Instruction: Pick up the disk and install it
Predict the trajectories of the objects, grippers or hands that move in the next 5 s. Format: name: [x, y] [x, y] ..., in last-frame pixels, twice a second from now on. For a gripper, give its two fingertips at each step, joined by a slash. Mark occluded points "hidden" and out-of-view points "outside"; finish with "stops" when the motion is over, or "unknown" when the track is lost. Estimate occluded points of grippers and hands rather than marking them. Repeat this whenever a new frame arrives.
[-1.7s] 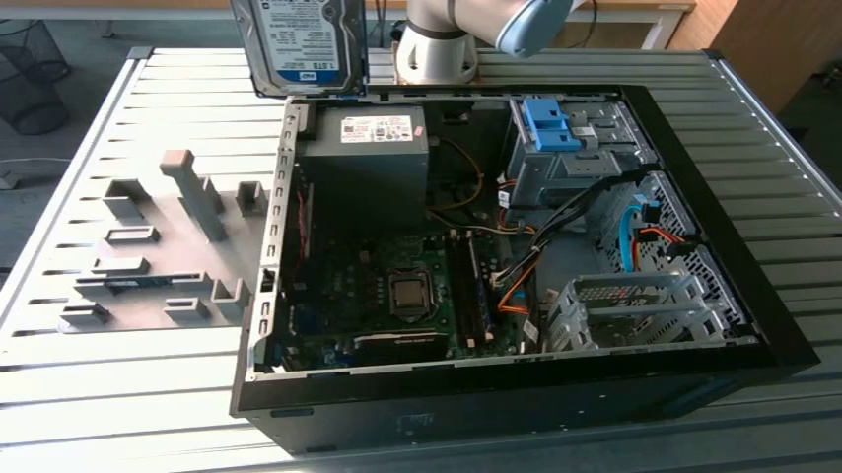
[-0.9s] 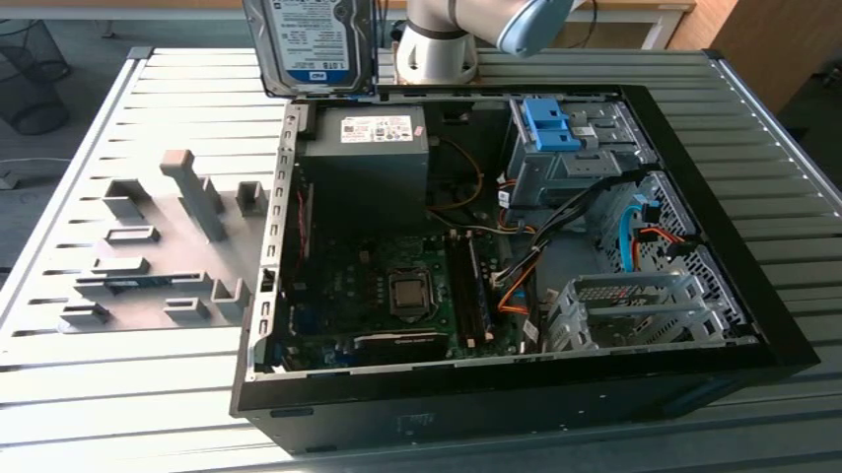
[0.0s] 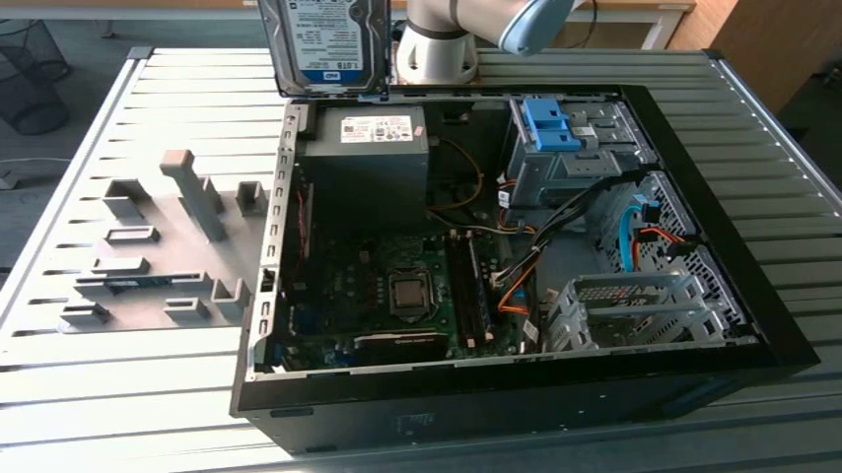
hard disk in blue caddy: [325, 24] [331, 25] [334, 25] [335, 26] [336, 28] [337, 31] [337, 32] [337, 32] [337, 32] [345, 32] [351, 34]

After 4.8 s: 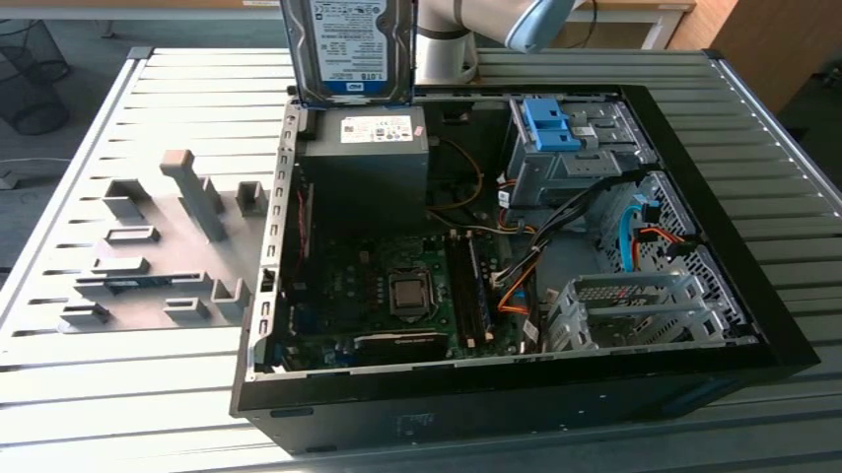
hard disk in blue caddy: [350, 33] [352, 35] [355, 38] [357, 40] [360, 41] [362, 41] [364, 41] [370, 41] [376, 41] [390, 41] [404, 42]
gripper: outside outside outside/[311, 4] outside/[316, 5] outside/[322, 5] outside/[323, 5] outside/[326, 5] outside/[330, 5] outside/[336, 5] outside/[352, 5] outside/[367, 5]

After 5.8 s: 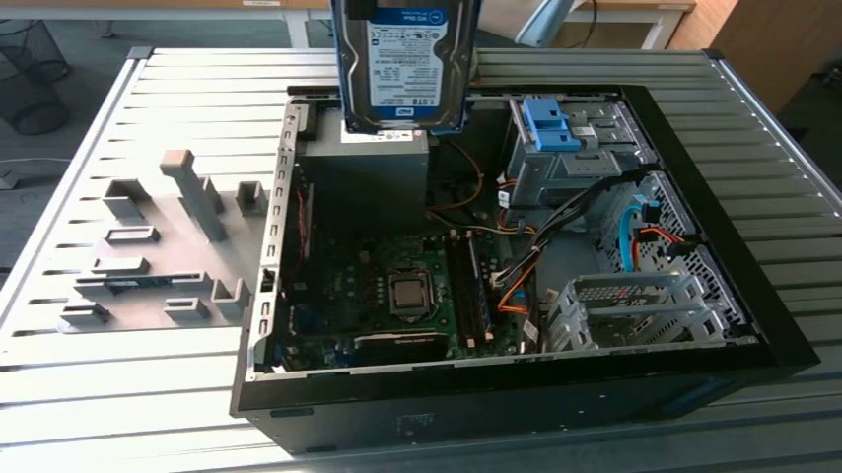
hard disk in blue caddy: [407, 53] [412, 55] [426, 55] [443, 55] [459, 55] [469, 56] [471, 56] [473, 61] [475, 67] [479, 77] [487, 83]
gripper: outside/[369, 18] [372, 4]/[372, 23] [386, 5]/[387, 23] [403, 5]/[404, 23] [420, 5]/[423, 23] [432, 4]/[435, 23] [433, 4]/[436, 23] [434, 6]/[437, 25] [435, 16]/[439, 35] [438, 27]/[442, 47] [442, 35]/[446, 56]

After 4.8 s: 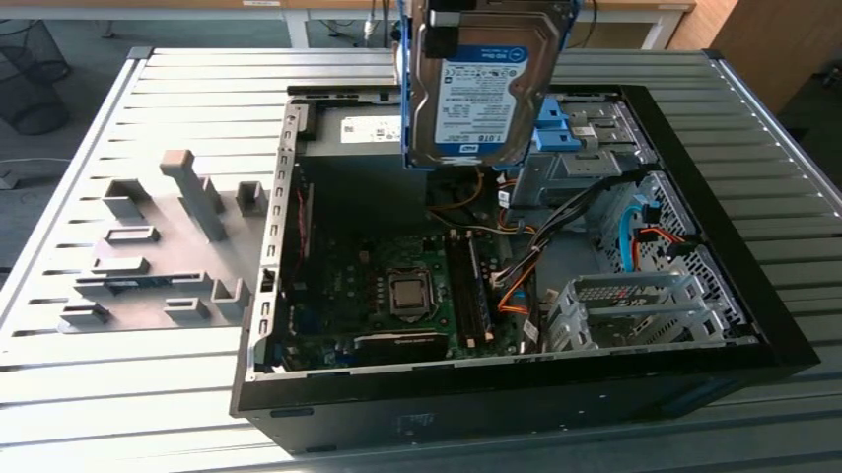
hard disk in blue caddy: [482, 83] [496, 84] [506, 84] [507, 84] [507, 84] [508, 87] [510, 92] [515, 106] [520, 119] [529, 135] [541, 151]
gripper: [440, 33]/[443, 54] [455, 36]/[459, 57] [464, 36]/[468, 57] [464, 36]/[469, 57] [464, 36]/[469, 57] [464, 36]/[469, 57] [466, 43]/[471, 65] [470, 57]/[476, 81] [474, 69]/[479, 94] [477, 81]/[483, 108] [482, 105]/[489, 133]

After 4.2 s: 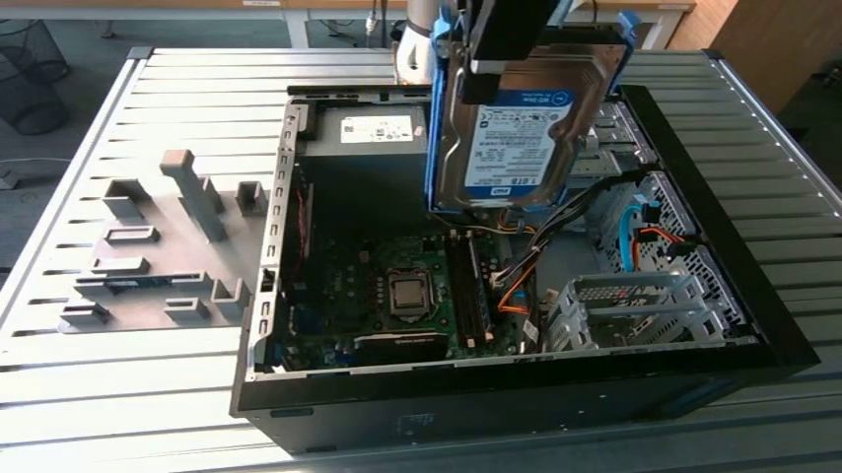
hard disk in blue caddy: [522, 125] [534, 141] [545, 157] [556, 173] [579, 182] [601, 190] [623, 198] [645, 206] [659, 212] [671, 217] [682, 223]
gripper: [475, 73]/[481, 98] [479, 90]/[486, 117] [485, 114]/[492, 143] [506, 123]/[514, 153] [537, 128]/[547, 158] [556, 136]/[567, 166] [565, 150]/[577, 182] [596, 154]/[610, 185] [622, 157]/[638, 188] [641, 161]/[656, 191] [647, 170]/[663, 200]

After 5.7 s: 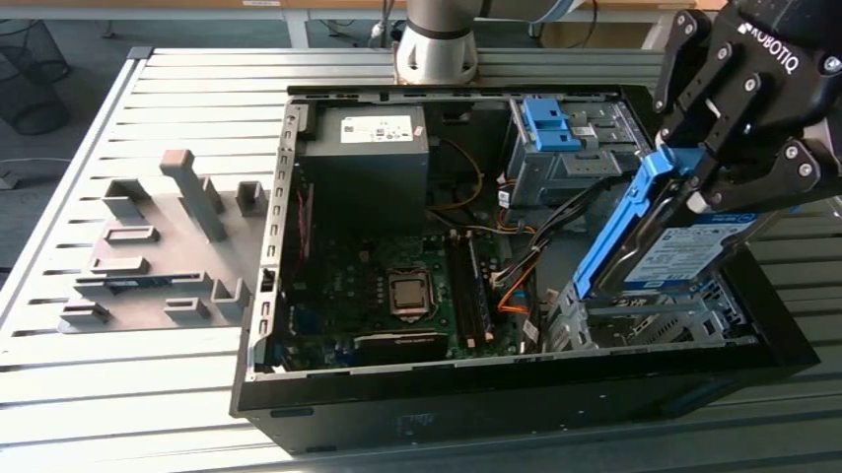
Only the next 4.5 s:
hard disk in blue caddy: [693, 230] [695, 233] [692, 236] [689, 241] [687, 243] [663, 271] [629, 310] stops
gripper: [657, 184]/[673, 214] [660, 187]/[676, 217] [658, 190]/[674, 220] [654, 196]/[669, 226] [654, 197]/[669, 227] [650, 201]/[666, 232] [643, 205]/[661, 243] [638, 214]/[655, 249] [638, 234]/[643, 244] [635, 245]/[636, 246]

